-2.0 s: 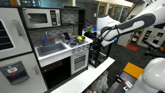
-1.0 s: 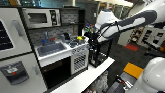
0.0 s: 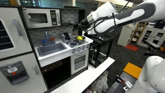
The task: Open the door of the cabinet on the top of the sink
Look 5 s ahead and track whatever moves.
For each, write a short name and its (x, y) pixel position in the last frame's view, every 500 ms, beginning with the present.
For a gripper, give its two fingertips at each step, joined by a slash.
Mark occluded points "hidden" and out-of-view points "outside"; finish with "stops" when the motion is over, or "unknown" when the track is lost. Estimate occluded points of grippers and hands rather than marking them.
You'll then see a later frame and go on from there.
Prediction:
gripper: (80, 30)/(73, 30) (80, 30)/(73, 30) (80, 30)/(74, 29) (80, 23)/(75, 23) (78, 22)/(75, 22) (72, 21)/(70, 21) (69, 19)/(67, 19) (70, 19)/(67, 19) (70, 19)/(67, 19) (68, 19)/(65, 19) (64, 19)/(62, 19)

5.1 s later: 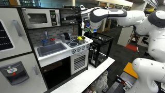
gripper: (64, 19)/(62, 19) (63, 21)/(60, 22) (59, 20)/(56, 21) (58, 19)/(55, 21) (58, 17)/(54, 18) (58, 16)/(54, 18) (57, 17)/(53, 18) (57, 17)/(54, 18) (58, 17)/(55, 18) (59, 18)/(56, 18) (71, 16)/(68, 16)

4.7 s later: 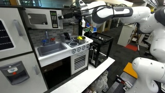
gray toy microwave door: (43, 19) (43, 19) (43, 19) (43, 19) (43, 19) (43, 19) (43, 19) (43, 19) (41, 20) (39, 21) (38, 21)
gripper: (62, 17)/(59, 18) (73, 16)/(70, 16) (74, 16)/(72, 15) (72, 19)/(71, 18) (65, 20)/(65, 20) (60, 20)/(60, 19) (54, 21)/(56, 21) (52, 21)/(55, 21) (49, 19)/(53, 18) (47, 16)/(51, 16) (44, 16)/(49, 16)

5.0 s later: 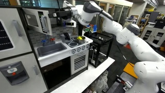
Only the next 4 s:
gripper: (44, 16)/(49, 16) (44, 16)/(49, 16) (52, 13)/(56, 12) (60, 11)/(61, 9) (57, 14)/(57, 12) (57, 20)/(56, 21) (56, 24)/(53, 26) (57, 23)/(53, 27) (54, 23)/(49, 25)

